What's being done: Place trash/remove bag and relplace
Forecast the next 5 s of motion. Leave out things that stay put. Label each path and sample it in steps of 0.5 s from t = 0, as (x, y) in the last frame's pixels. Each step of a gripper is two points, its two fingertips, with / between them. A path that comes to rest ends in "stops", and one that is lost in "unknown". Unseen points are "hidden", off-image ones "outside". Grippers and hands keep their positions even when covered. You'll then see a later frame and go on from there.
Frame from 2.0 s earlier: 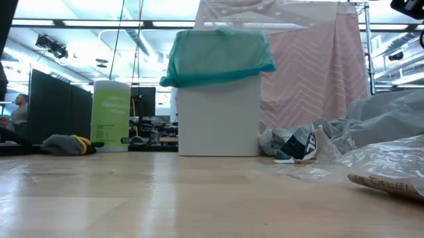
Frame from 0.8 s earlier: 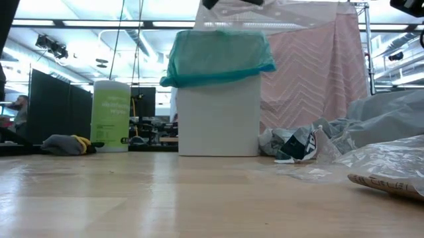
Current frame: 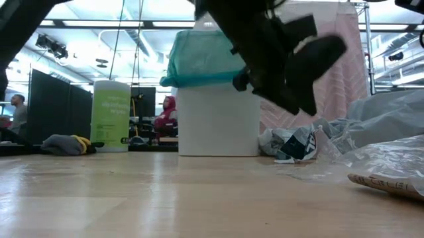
dark blue and white wrapper: (307, 145) (307, 146) (333, 126) (312, 31) hidden hidden hidden hidden hidden hidden hidden
robot's left gripper: (297, 111)/(314, 112) (293, 130)/(309, 133) (313, 137)/(313, 137) (302, 24)/(303, 23) outside (211, 21)/(215, 20) outside (275, 30)/(282, 23) (291, 77)/(300, 71) (288, 130)/(298, 131) (290, 153)/(301, 157)

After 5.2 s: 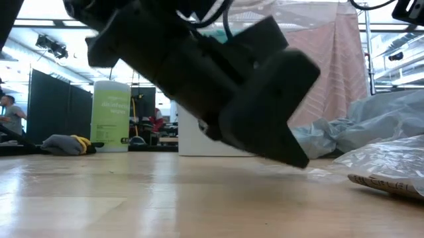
clear plastic wrapper: (301, 173) (305, 172) (295, 118) (267, 43) hidden hidden hidden hidden hidden hidden hidden
robot's left gripper: (297, 160)/(308, 164) (308, 189)/(310, 190) (309, 86)/(310, 86) outside (244, 14)/(244, 14) (248, 16)/(253, 14) (265, 5)/outside (327, 56)/(339, 47) (362, 115)/(378, 113) (355, 172)/(371, 174) (360, 177)/(361, 177)

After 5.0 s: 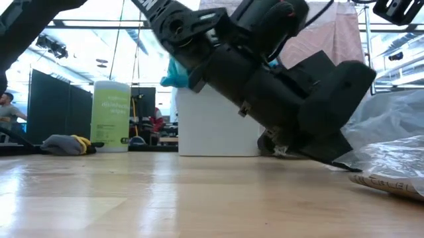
translucent plastic pouch: (363, 166) (350, 137) (295, 69) (262, 19) hidden hidden hidden hidden hidden hidden hidden
robot's left gripper: (360, 177)/(361, 177) (340, 130)/(340, 130) (278, 87)/(279, 87) (247, 7)/(247, 7) (228, 33)/(229, 32) (229, 15)/(234, 13) (262, 2)/outside (315, 54)/(325, 44) (348, 67)/(360, 58) (344, 77)/(357, 68) (344, 69)/(356, 59)
robot's right gripper: outside outside outside outside outside outside outside outside (392, 37)/(391, 39) (419, 102)/(419, 102) outside

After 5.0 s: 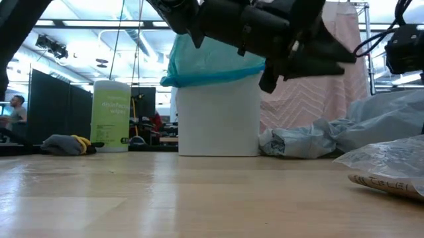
robot's left gripper: (344, 69)/(356, 59) (313, 46)/(319, 34) (249, 49)/(251, 42) (231, 54)/(232, 48) stops
robot's right gripper: outside outside (387, 172)/(387, 172) (323, 127)/(323, 127) (388, 150)/(388, 150) (405, 152)/(405, 152) (408, 160)/(408, 160) (394, 159)/(394, 159) (356, 152)/(356, 152) (385, 163)/(385, 163) (374, 162)/(374, 162)

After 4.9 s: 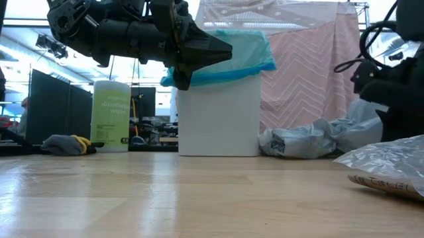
robot's right gripper: (383, 164)/(383, 164) (338, 146)/(338, 146) (402, 157)/(402, 157) outside (412, 170)/(412, 170) (349, 155)/(349, 155) outside outside outside (376, 137)/(376, 137) (401, 110)/(401, 110)

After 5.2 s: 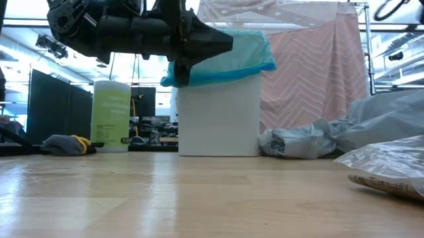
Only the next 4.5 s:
robot's left gripper: (232, 45)/(233, 39) (232, 32)/(233, 26) (232, 19)/(232, 12) (232, 14)/(232, 7) (232, 14)/(232, 6) (232, 14)/(232, 7) (232, 15)/(232, 7) (232, 15)/(232, 7) (232, 15)/(232, 7) outside
robot's right gripper: outside outside outside outside outside (406, 151)/(406, 151) outside outside outside (419, 118)/(421, 118)

